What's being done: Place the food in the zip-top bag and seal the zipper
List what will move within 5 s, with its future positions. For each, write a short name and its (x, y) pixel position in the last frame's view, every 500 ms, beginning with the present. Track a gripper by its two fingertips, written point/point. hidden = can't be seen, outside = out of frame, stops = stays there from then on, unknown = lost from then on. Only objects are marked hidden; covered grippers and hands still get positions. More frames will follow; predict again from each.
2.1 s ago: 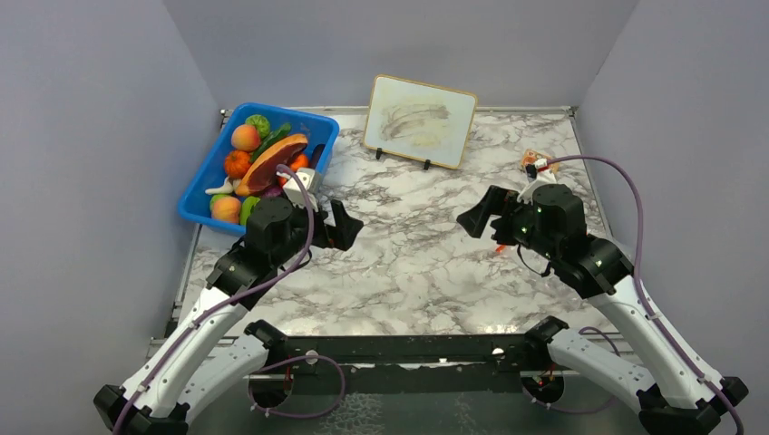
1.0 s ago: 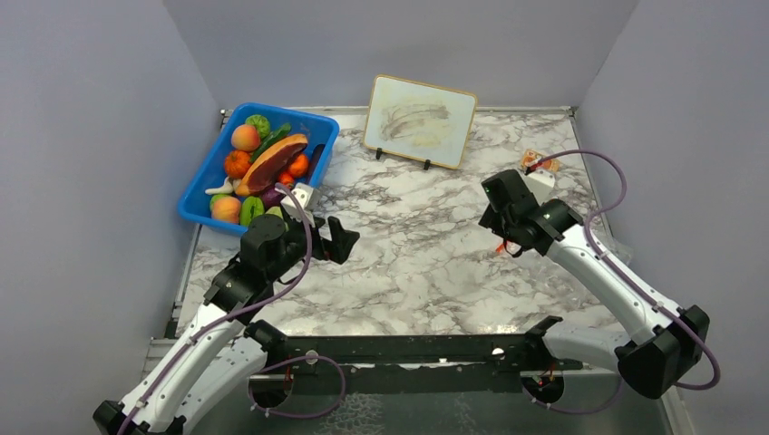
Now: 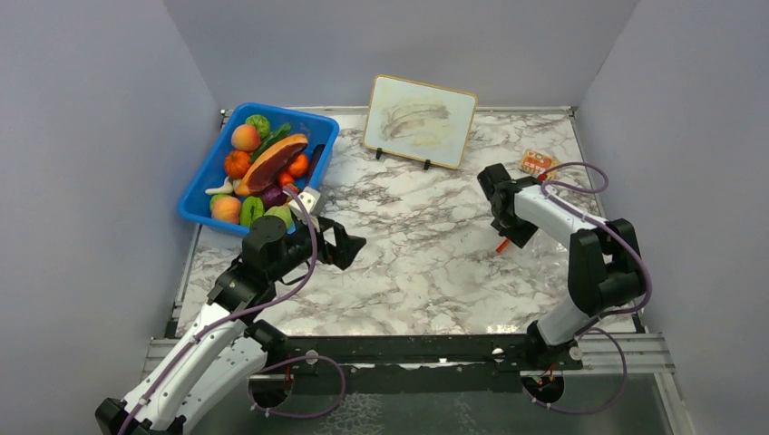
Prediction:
clear zip-top bag with orange zipper: (562, 250) (564, 251) (567, 252) (569, 252) (570, 252) (570, 252) (572, 254) (575, 255) (549, 232) (487, 210) (446, 229)
robot's left gripper: (336, 222)/(365, 239) (336, 222)/(365, 240) (336, 222)/(365, 240) (344, 227)/(370, 238) (351, 231)/(376, 242) (348, 230)/(373, 244) (347, 230)/(373, 244) (347, 230)/(373, 244) (350, 232)/(375, 245) (367, 231)/(387, 234) (398, 229)/(415, 227)
robot's right gripper: (510, 234)/(523, 245) (516, 237)/(521, 242) (517, 231)/(519, 233) (488, 221)/(489, 221) (503, 216)/(526, 228) (516, 225)/(533, 235) (526, 234)/(538, 241) (534, 237)/(536, 238) (513, 216)/(514, 217) (459, 218)/(460, 218) (436, 233)/(437, 233)

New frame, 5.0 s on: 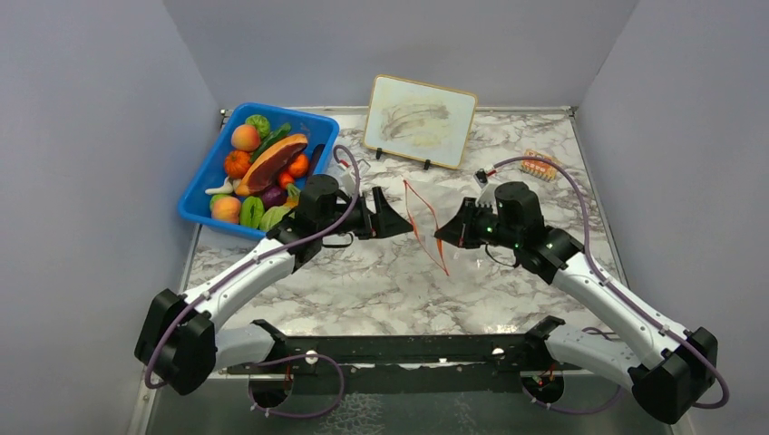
clear zip-top bag with orange zipper: (447, 228) (435, 231) (413, 230) (389, 218) (375, 213) (380, 221) (386, 221) (396, 219) (399, 221) (410, 219) (424, 212)
robot's left gripper: (395, 228)/(412, 226) (406, 232)/(416, 230) (408, 225)/(408, 225) (388, 187)/(388, 187) (375, 198)/(375, 198) (382, 206)/(382, 206) (390, 206)/(390, 206) (398, 203)/(398, 203) (400, 207)/(400, 207) (401, 207)/(402, 207) (394, 215)/(394, 215)
robot's right gripper: (437, 233)/(438, 233) (432, 234)/(433, 234) (440, 238)/(442, 238) (428, 217)/(441, 216) (395, 221)/(412, 217) (385, 208)/(401, 206) (419, 201)/(426, 201) (410, 208)/(427, 207) (401, 211)/(421, 210) (429, 210)/(432, 210) (455, 201)/(456, 201)

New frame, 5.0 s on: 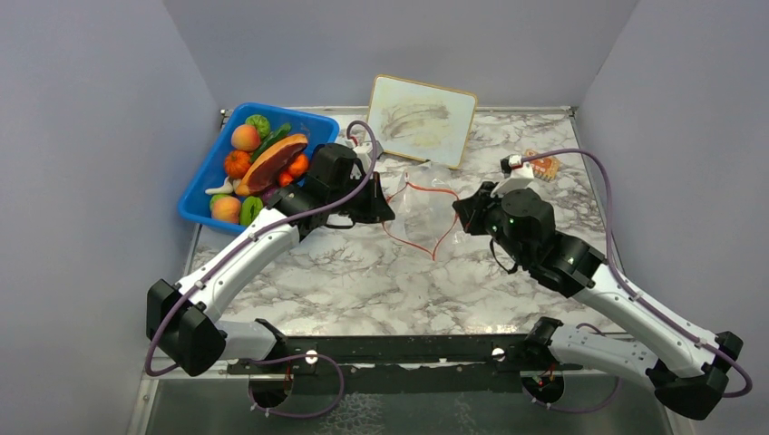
clear zip-top bag with orange zipper: (424, 211) (426, 222) (429, 223) (431, 223) (433, 224) (440, 224) (441, 225) (442, 227) (438, 228) stops
orange and dark red meat slab: (274, 163) (274, 163) (274, 163) (274, 163) (274, 163) (274, 163) (274, 163) (271, 163) (270, 163) (265, 158) (275, 144)
robot's left gripper: (394, 215)/(394, 215) (393, 223)/(403, 225) (389, 199)/(409, 207) (355, 172)/(381, 182) (315, 167)/(339, 180) (273, 155)/(297, 170) (257, 166)/(277, 181) (257, 173)/(275, 186) (261, 175)/(273, 184) (261, 172)/(267, 176) (263, 162)/(270, 164)
robot's right gripper: (456, 202)/(458, 202) (450, 207)/(452, 207) (449, 217)/(451, 217) (453, 210)/(455, 210) (446, 219)/(447, 219) (454, 218)/(455, 217) (455, 220)/(457, 220) (455, 223)/(457, 222) (451, 224)/(453, 223) stops

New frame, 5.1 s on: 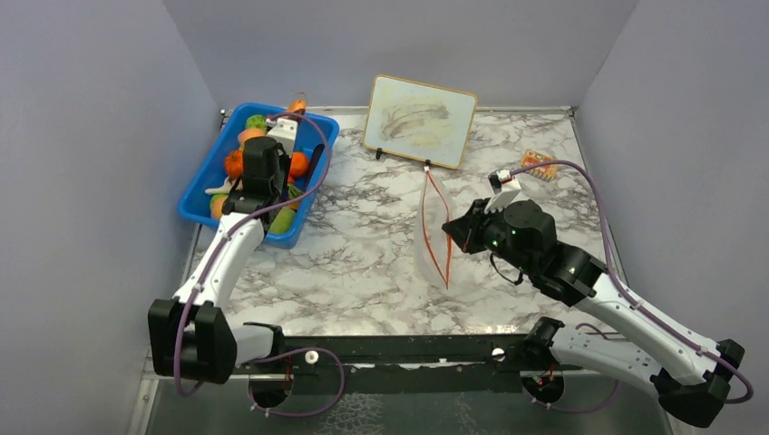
clear zip-top bag with orange zipper: (433, 230) (428, 222) (410, 220) (399, 220) (400, 222) (403, 227) (414, 234) (424, 243) (429, 242) (444, 248) (455, 249)
orange and dark red meat slab: (278, 141) (324, 145) (370, 143) (412, 141) (428, 144) (422, 151) (425, 157) (427, 174) (415, 188) (431, 236) (435, 249)
robot's left gripper: (269, 165)/(276, 166) (313, 168)/(319, 169) (363, 173)/(366, 175) (405, 172)/(408, 174) (421, 175)/(424, 178) (412, 178)/(416, 181) (414, 186)/(418, 190) (412, 201)/(416, 205) (410, 203)/(420, 216) (411, 210)/(415, 216) (390, 194)/(407, 206)
robot's right gripper: (445, 224)/(446, 224) (435, 219)/(437, 219) (417, 212)/(419, 212) (412, 202)/(413, 203) (413, 207)/(414, 208) (416, 208)/(417, 209) (421, 203)/(422, 204) (423, 198)/(424, 198) (420, 199)/(421, 200) (419, 201)/(420, 201) (424, 216)/(425, 215)

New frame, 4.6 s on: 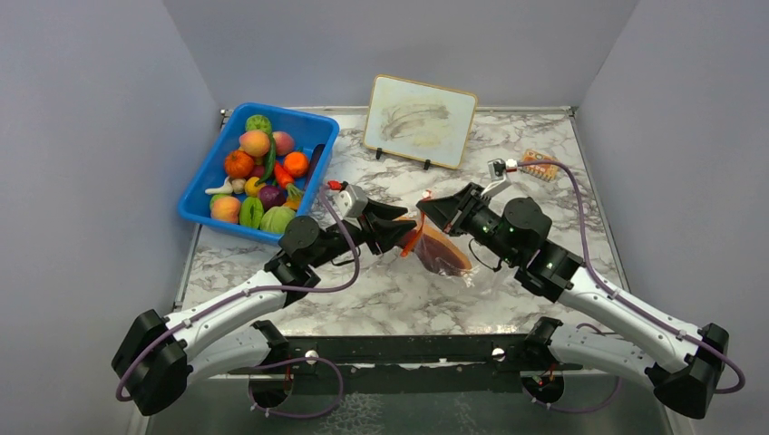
clear zip-top bag with orange zipper: (447, 249) (457, 249) (465, 248) (464, 242) (462, 246) (455, 244) (454, 242) (453, 244) (451, 245) (444, 244) (437, 244)
orange and dark red meat slab: (435, 248) (436, 250) (435, 252) (430, 256) (435, 260) (423, 263) (424, 264) (425, 262) (424, 256) (429, 254) (432, 253)
robot's left gripper: (409, 209)/(416, 220) (381, 192)/(403, 206) (366, 227)/(393, 235) (364, 241)/(385, 239) (381, 245)/(387, 243) (380, 252)/(392, 248) (382, 255)/(393, 253) (376, 265)/(391, 263) (384, 263)/(385, 263) (397, 254)/(397, 254) (403, 257)/(404, 257)
robot's right gripper: (419, 202)/(420, 202) (427, 216)/(428, 216) (433, 217)/(434, 217) (437, 223)/(437, 222) (431, 227)/(432, 227) (429, 226)/(430, 226) (428, 227)/(429, 227) (428, 224)/(429, 224) (420, 224)/(421, 224) (409, 230)/(410, 229) (398, 236)/(398, 236)

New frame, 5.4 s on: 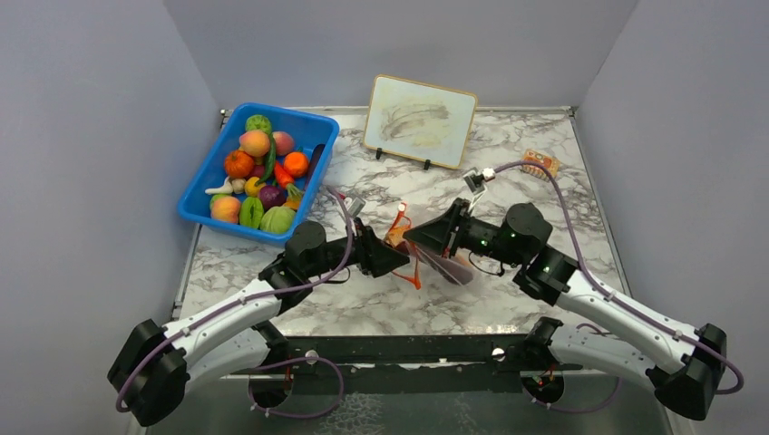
clear zip-top bag with orange zipper: (436, 249) (428, 253) (419, 257) (419, 259) (420, 259) (427, 250) (430, 243) (426, 244) (423, 250) (424, 239) (425, 231)
orange and dark red meat slab: (430, 255) (422, 260) (413, 266) (413, 269) (417, 271) (436, 266) (444, 263) (431, 267) (425, 274) (424, 263) (423, 255)
robot's left gripper: (401, 251)/(410, 258) (373, 229)/(388, 241) (375, 220)/(394, 233) (382, 240)/(395, 254) (395, 238)/(395, 238) (404, 219)/(404, 219) (421, 208)/(421, 208) (413, 218)/(413, 218) (400, 230)/(409, 236) (396, 224)/(403, 246) (415, 273)/(413, 295)
robot's right gripper: (404, 233)/(405, 233) (426, 216)/(427, 215) (422, 234)/(422, 233) (424, 245)/(424, 244) (421, 247)/(421, 246) (425, 234)/(426, 234) (434, 235)/(435, 234) (435, 235)/(436, 235) (443, 233)/(444, 234) (442, 223)/(443, 224) (439, 211)/(440, 211)

